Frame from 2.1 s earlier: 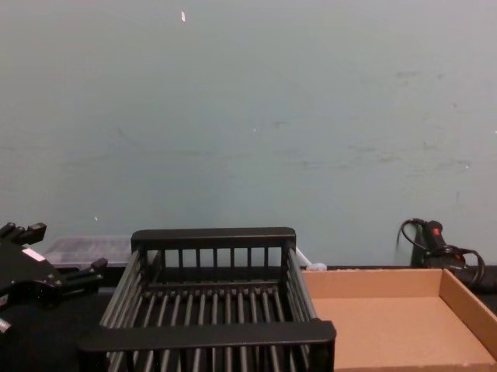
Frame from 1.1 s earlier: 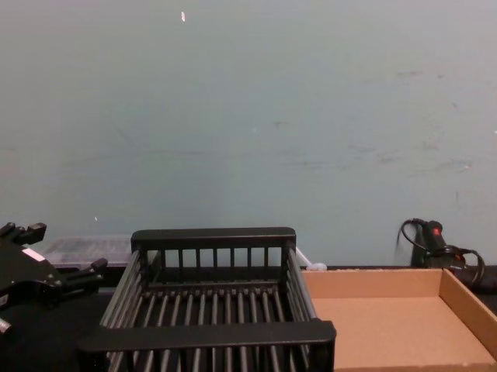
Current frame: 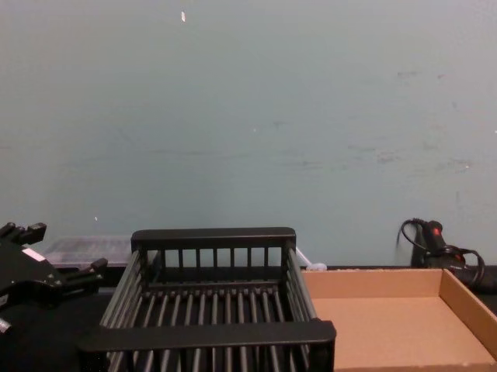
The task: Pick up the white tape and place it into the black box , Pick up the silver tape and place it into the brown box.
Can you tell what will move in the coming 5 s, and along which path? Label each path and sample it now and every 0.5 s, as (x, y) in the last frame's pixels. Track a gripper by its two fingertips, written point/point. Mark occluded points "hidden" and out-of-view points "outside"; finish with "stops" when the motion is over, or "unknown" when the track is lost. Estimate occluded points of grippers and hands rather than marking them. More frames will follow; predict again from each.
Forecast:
white tape roll: hidden hidden hidden hidden (495, 365) (494, 339) (439, 299) (381, 268) (335, 264) (289, 259) (260, 257)
right gripper: outside outside outside outside outside outside (453, 278)/(457, 274) (395, 248)/(400, 243) (350, 243)/(355, 239) (306, 238)/(310, 234) (277, 235)/(281, 231)

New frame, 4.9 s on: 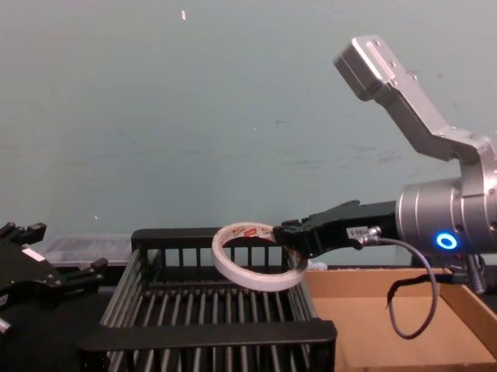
white tape roll: (259, 257) (258, 273) (248, 340) stops
right gripper: (276, 235)/(281, 231) (276, 236)/(284, 229) (267, 241)/(293, 222) (260, 245)/(302, 217) (273, 245)/(320, 215) (328, 262)/(374, 230) (360, 316)/(403, 276) (356, 362)/(399, 338) outside outside outside

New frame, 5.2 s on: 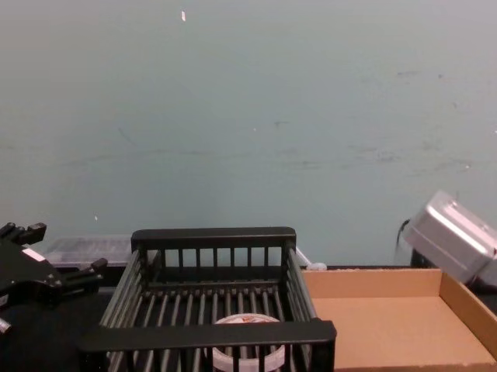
silver tape roll: hidden hidden hidden hidden hidden hidden hidden (404, 362) (424, 320) (425, 310) (426, 316)
right gripper: outside outside outside outside outside outside outside (406, 346)/(416, 334) (427, 300)/(438, 291) (429, 292)/(439, 283) (427, 291)/(441, 281)

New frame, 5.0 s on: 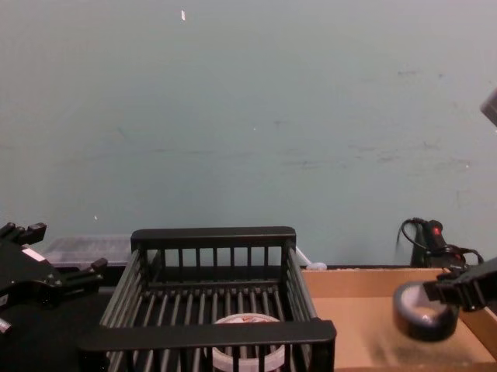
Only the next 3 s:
silver tape roll: (426, 311) (427, 347) stops
right gripper: (428, 291)/(440, 281) (415, 297)/(449, 275) (410, 295)/(454, 266) (426, 289)/(470, 258) (455, 287)/(495, 254) (467, 294)/(495, 260) (466, 294)/(495, 260)

